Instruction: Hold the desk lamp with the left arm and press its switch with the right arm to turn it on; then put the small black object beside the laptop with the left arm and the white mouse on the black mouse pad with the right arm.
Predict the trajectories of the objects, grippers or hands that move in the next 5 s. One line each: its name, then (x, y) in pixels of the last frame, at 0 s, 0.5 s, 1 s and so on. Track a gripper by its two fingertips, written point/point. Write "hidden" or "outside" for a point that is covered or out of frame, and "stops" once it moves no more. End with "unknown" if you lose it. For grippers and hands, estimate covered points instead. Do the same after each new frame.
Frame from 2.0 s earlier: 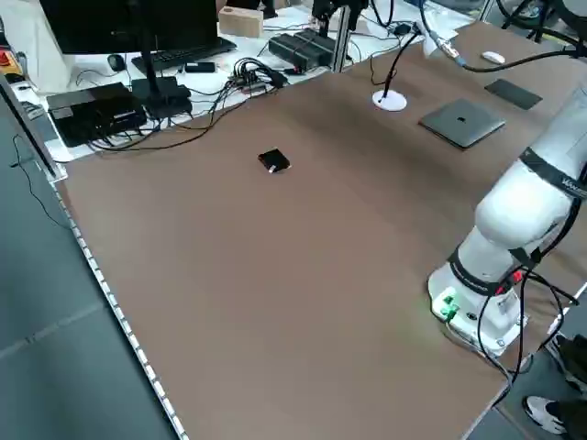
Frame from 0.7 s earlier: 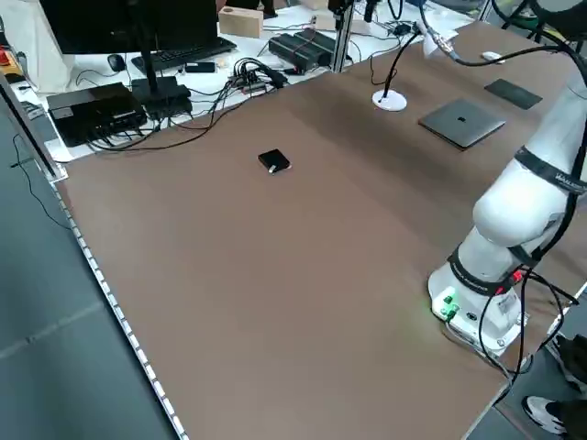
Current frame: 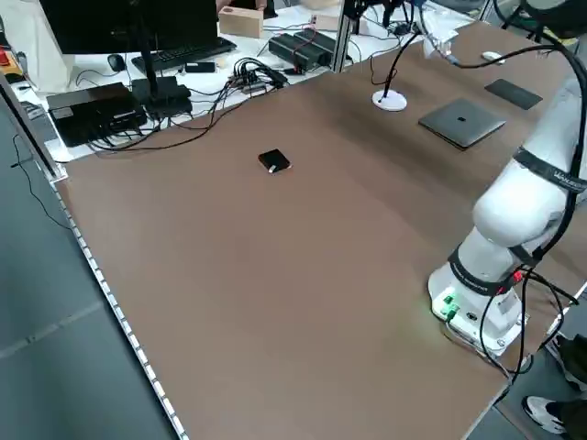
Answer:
left gripper: (355, 33)/(385, 27) (358, 55)/(385, 50) (362, 76)/(385, 74) (365, 98)/(385, 97) (369, 98)/(389, 97) (372, 97)/(393, 96) (376, 97)/(397, 95) (376, 98)/(398, 96) (377, 98)/(400, 97) stops

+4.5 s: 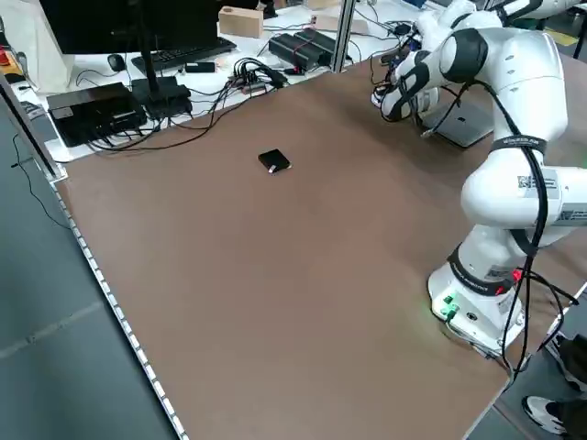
right gripper: (394, 72)/(399, 74) (395, 77)/(399, 79) (395, 81)/(400, 83) (395, 85)/(400, 86) (395, 88)/(399, 90) (394, 91)/(399, 93) (394, 92)/(399, 93) (398, 79)/(402, 81) (401, 66)/(406, 68) (428, 46)/(433, 47) (461, 27)/(468, 27)

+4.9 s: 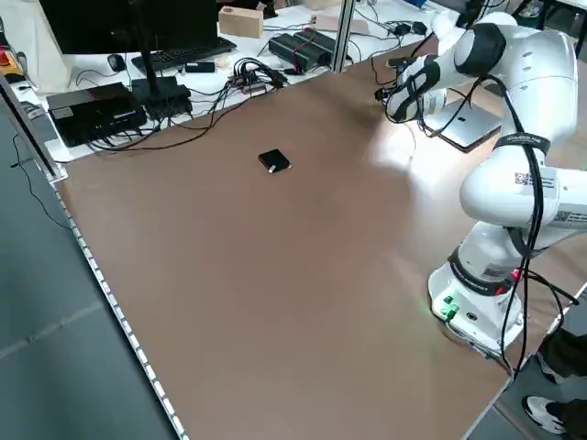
left gripper: (378, 100)/(402, 103) (369, 101)/(393, 103) (360, 103)/(384, 103) (350, 104)/(375, 103) (309, 111)/(334, 104) (272, 122)/(297, 112) (258, 150)/(284, 140) (261, 159)/(287, 150) (263, 164)/(287, 155) (264, 166)/(284, 158) (266, 161)/(286, 153)
right gripper: (461, 27)/(468, 27) outside outside outside outside outside (485, 55)/(504, 59) (488, 58)/(502, 55) (491, 59)/(503, 54) (495, 59)/(507, 53) (499, 69)/(511, 64)

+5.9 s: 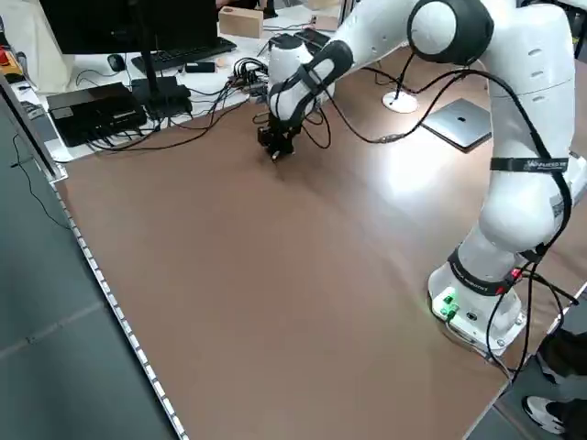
small black box: (278, 148) (335, 134) (375, 128) (391, 134) (406, 140) (413, 142) stops
left gripper: (270, 153)/(289, 146) (326, 137)/(345, 133) (366, 129)/(385, 127) (382, 134)/(399, 132) (397, 139)/(414, 137) (390, 120)/(409, 116) (368, 85)/(390, 79) (346, 50)/(371, 41) (347, 35)/(371, 25) (352, 25)/(377, 15) (356, 18)/(380, 8)
right gripper: (506, 89)/(518, 82) (507, 72)/(526, 65) (508, 61)/(530, 55) outside outside outside outside outside outside outside outside

